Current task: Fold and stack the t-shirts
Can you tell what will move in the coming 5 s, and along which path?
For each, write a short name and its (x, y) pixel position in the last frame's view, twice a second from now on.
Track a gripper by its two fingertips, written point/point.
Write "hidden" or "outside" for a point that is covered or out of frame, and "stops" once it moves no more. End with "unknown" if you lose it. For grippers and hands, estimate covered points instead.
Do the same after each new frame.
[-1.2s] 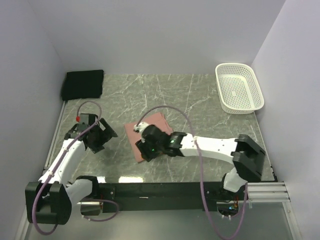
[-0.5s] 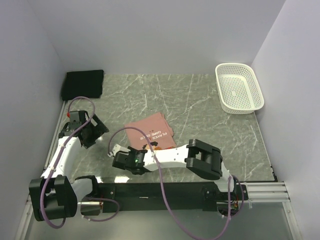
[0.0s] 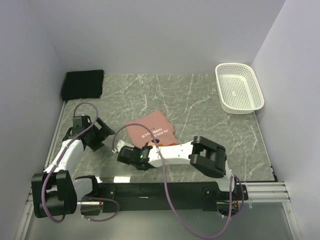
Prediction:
folded pink printed t-shirt: (151, 134) (152, 130) (151, 130) (151, 131) (149, 130) (143, 120) (126, 99) (117, 88) (102, 83) (89, 80) (85, 81)
robot's left gripper: (104, 144)/(114, 133) (123, 146)/(131, 134) (132, 147)/(138, 135) (136, 147)/(141, 136) (138, 141)/(138, 141) (128, 121)/(128, 121) (114, 94)/(114, 94) (104, 82)/(104, 82) (89, 76)/(89, 76) (73, 74)/(73, 74) (68, 84)/(68, 84)
robot's right gripper: (144, 155)/(144, 155) (144, 145)/(144, 145) (144, 147)/(144, 147) (143, 148)/(143, 148) (141, 153)/(143, 151) (147, 157)/(156, 149) (165, 150)/(180, 145) (177, 151)/(192, 148) (179, 146)/(194, 144) stops

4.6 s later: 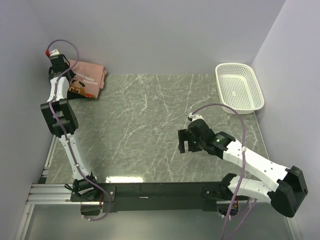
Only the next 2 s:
robot's left gripper: (70, 75)/(70, 75) (64, 89)/(70, 85) (58, 83)/(70, 73) (87, 84)/(103, 75) (61, 128)/(78, 116)
robot's right gripper: (180, 147)/(195, 145) (180, 148)/(195, 145) (187, 144)/(203, 143) (203, 135)/(221, 138) (219, 130)/(235, 135)

